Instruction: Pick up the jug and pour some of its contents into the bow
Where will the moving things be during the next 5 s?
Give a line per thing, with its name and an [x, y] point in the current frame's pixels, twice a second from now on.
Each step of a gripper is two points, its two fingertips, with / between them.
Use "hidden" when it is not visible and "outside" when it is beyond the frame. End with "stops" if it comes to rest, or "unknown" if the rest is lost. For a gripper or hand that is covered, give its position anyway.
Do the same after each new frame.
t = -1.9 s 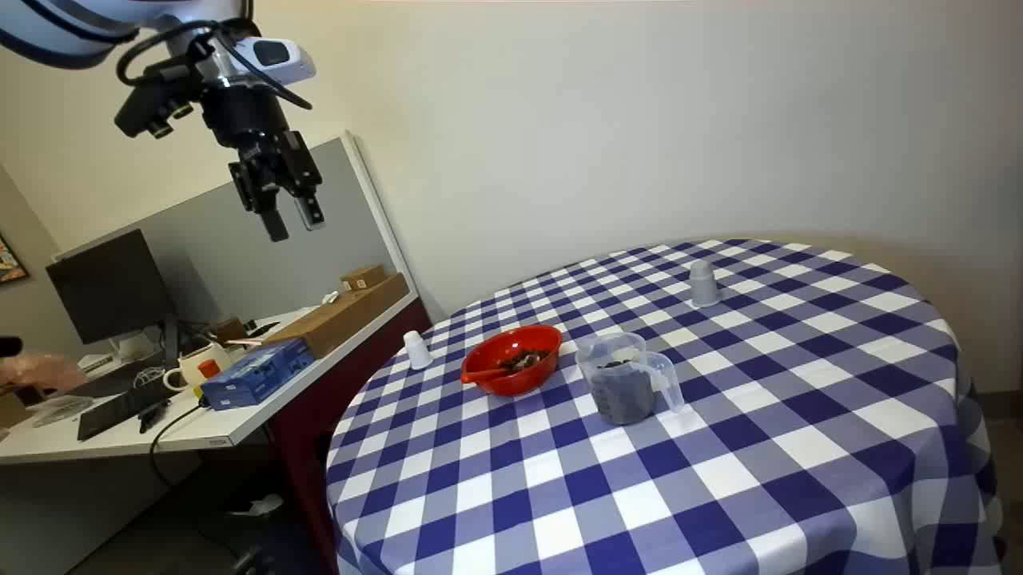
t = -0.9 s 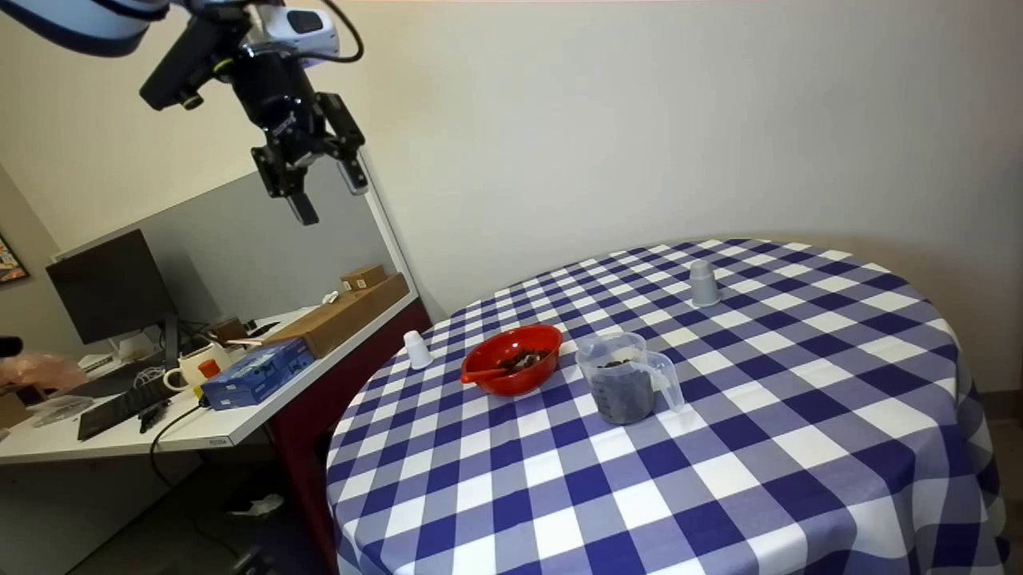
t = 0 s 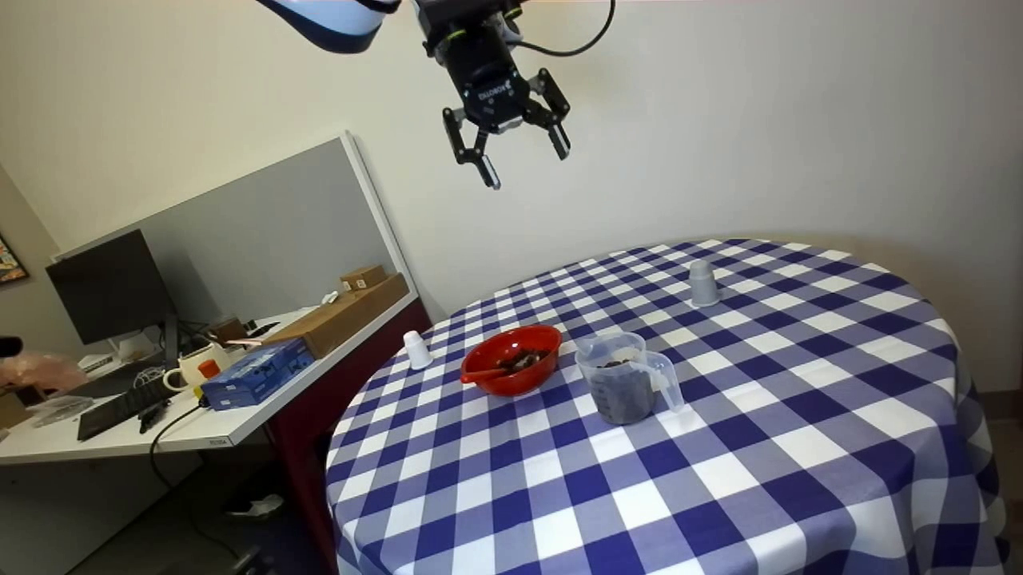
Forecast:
gripper: [566, 159]/[504, 188] [605, 182]/[549, 207] [628, 202]/[569, 227] [618, 266]/[558, 295] [637, 291]/[573, 326] [635, 294]/[575, 329] [664, 280]/[606, 315] [677, 317]/[621, 349] [685, 335]/[627, 365] [686, 341]/[625, 371] [675, 342]/[620, 369]

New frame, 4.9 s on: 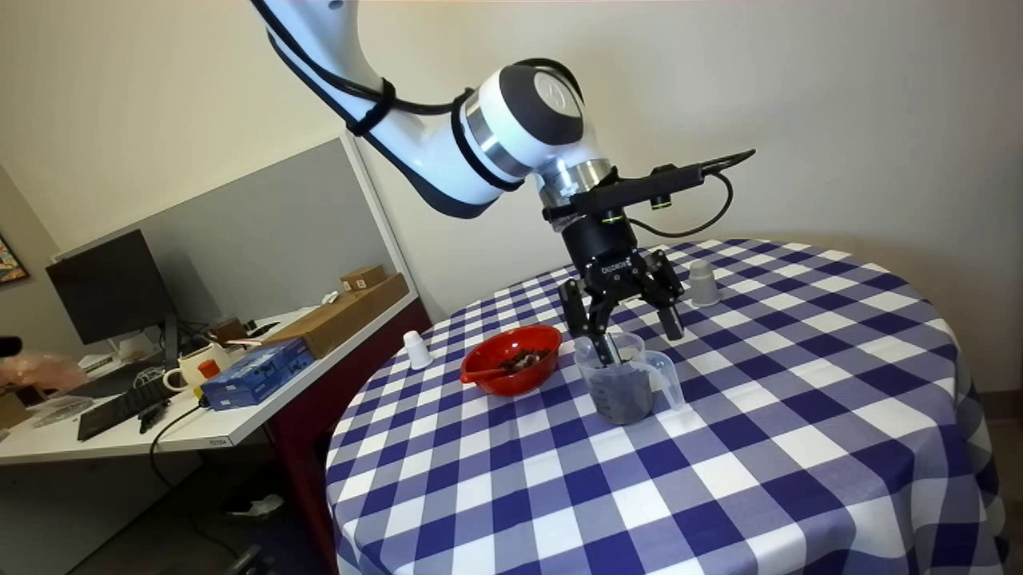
clear plastic measuring jug: [625, 379] [625, 379] [625, 379] [624, 377] [607, 355] [590, 333] [570, 314] [540, 296] [527, 296] [521, 304] [524, 292]
gripper: [676, 342]/[620, 369] [672, 343]/[620, 369] [680, 361]/[626, 387] [674, 375]/[645, 390] [660, 374]/[645, 382] [636, 345]/[620, 353] [592, 296]/[575, 305] [550, 263]/[533, 274] [530, 250]/[514, 261] [516, 278]/[502, 288] [512, 254]/[502, 266]

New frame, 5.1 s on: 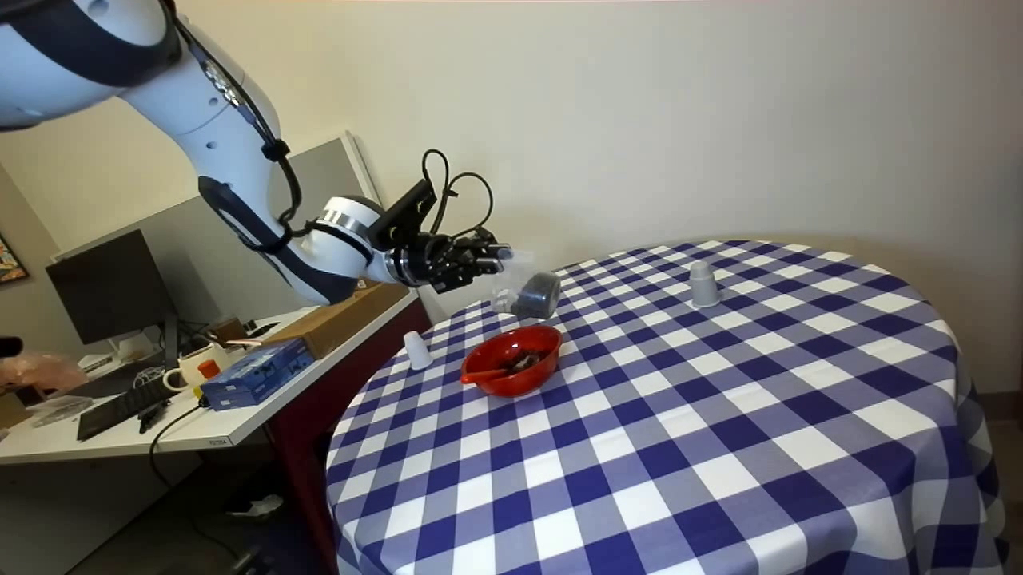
clear plastic measuring jug: [524, 289] [524, 283] [526, 283] [524, 281] [521, 276] [525, 275] [540, 286] [534, 301] [529, 311] [546, 289] [574, 262]
gripper: [511, 251]/[502, 263] [504, 247]/[498, 259] [501, 248]/[496, 260] [498, 248]/[494, 260] [492, 245]/[489, 255] [495, 243]/[492, 254] [512, 252]/[506, 265] [511, 274]/[500, 289] [510, 279]/[496, 293] [527, 266]/[510, 278] [561, 247]/[543, 256]

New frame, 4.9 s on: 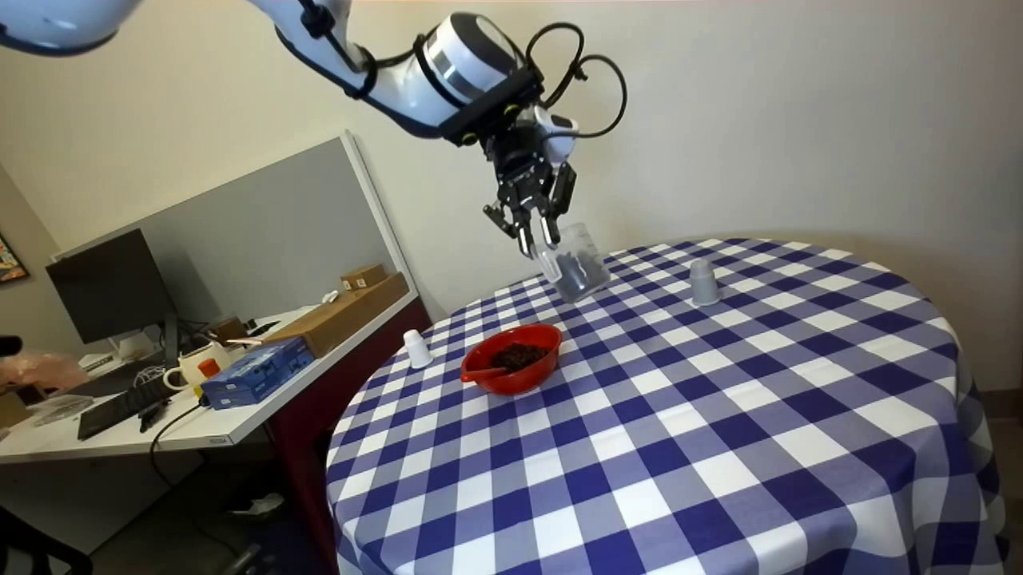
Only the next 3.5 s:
clear plastic measuring jug: [571, 262] [598, 263] [630, 280] [652, 315] [649, 343] stops
gripper: [554, 249]/[536, 258] [592, 253]/[574, 257] [616, 286]/[598, 288] [636, 328]/[616, 327] [631, 361]/[612, 358] [638, 353]/[588, 348] [584, 260]/[523, 270] [480, 236]/[434, 249]

